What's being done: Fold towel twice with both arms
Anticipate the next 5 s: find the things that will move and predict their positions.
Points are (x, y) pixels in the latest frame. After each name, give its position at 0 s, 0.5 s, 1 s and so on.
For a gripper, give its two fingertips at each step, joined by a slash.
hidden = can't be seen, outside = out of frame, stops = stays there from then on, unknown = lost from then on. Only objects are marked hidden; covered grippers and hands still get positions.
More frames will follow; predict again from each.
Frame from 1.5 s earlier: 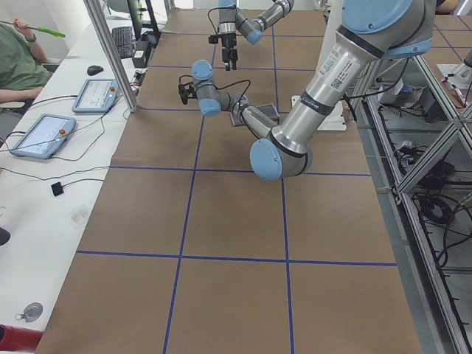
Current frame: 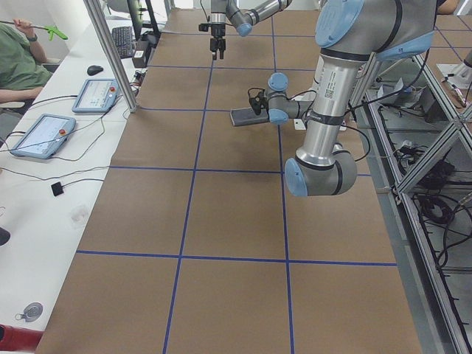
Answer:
grey towel: (254, 115) (254, 115) (254, 115) (254, 115) (254, 115) (254, 115) (254, 115) (252, 115) (248, 115) (242, 115) (238, 115)
robot's left gripper: (269, 117)/(261, 103) (278, 119)/(270, 105) (282, 120)/(275, 107) (282, 120)/(275, 108) (281, 119)/(275, 109) (280, 118)/(275, 110) (278, 117)/(275, 112) (276, 113)/(276, 112) (269, 112)/(268, 112) (256, 110)/(256, 110) (250, 106)/(250, 106)

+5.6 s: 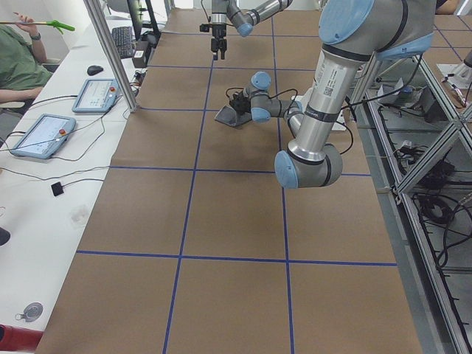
grey towel: (233, 116) (231, 116) (228, 117) (226, 117) (224, 117) (222, 117) stops
green-handled reacher tool: (37, 24) (35, 25) (33, 26) (31, 26) (31, 24) (30, 23) (30, 22) (30, 21) (31, 24) (27, 22) (20, 17)
robot's left gripper: (239, 108)/(238, 108) (233, 111)/(232, 111) (228, 108)/(228, 108) (225, 109)/(225, 109) (222, 111)/(222, 110) (219, 114)/(219, 113) (216, 112)/(216, 112) (215, 112)/(214, 111) (213, 111)/(213, 110) (216, 111)/(207, 105) (215, 108)/(201, 99)

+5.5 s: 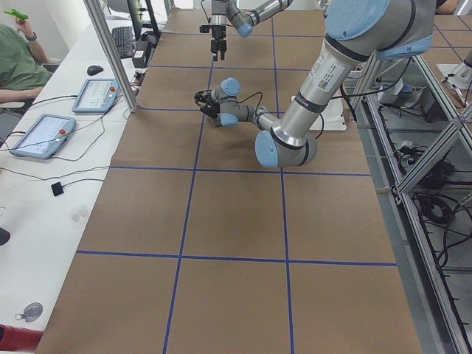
green-handled reacher tool: (13, 13) (31, 23) (31, 22) (31, 23) (32, 26) (32, 28) (30, 25) (28, 22) (21, 15) (26, 18) (29, 21)
robot's left gripper: (211, 110)/(197, 101) (210, 114)/(196, 105) (204, 112)/(190, 103) (187, 105)/(171, 95) (173, 116)/(161, 101) (165, 164)/(165, 146) (163, 205)/(172, 186) (169, 236)/(179, 213) (167, 261)/(178, 234) (166, 266)/(178, 239) (204, 256)/(210, 228)
robot's right gripper: (217, 62)/(223, 61) (217, 62)/(223, 61) (217, 62)/(223, 61) (216, 61)/(222, 60) (209, 59)/(213, 57) (204, 54)/(208, 50) (206, 30)/(207, 21) (218, 9)/(218, 2) (227, 6)/(228, 1) stops

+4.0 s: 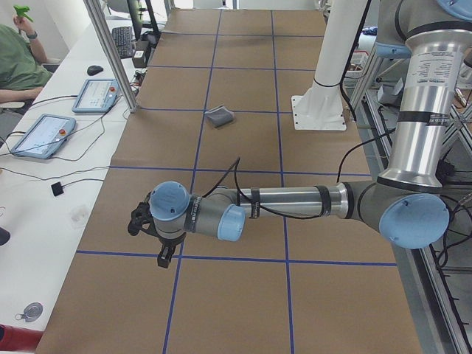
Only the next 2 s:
green-handled reacher tool: (21, 15) (26, 18) (30, 21) (23, 16) (16, 10)
robot's left gripper: (168, 259)/(178, 232) (165, 266)/(177, 240) (203, 256)/(209, 229) (208, 255)/(213, 227) (208, 255)/(213, 227)
robot's right gripper: (226, 6)/(228, 1) (229, 6)/(231, 1) (230, 6)/(231, 1) (234, 8)/(236, 3) (237, 8)/(239, 3)

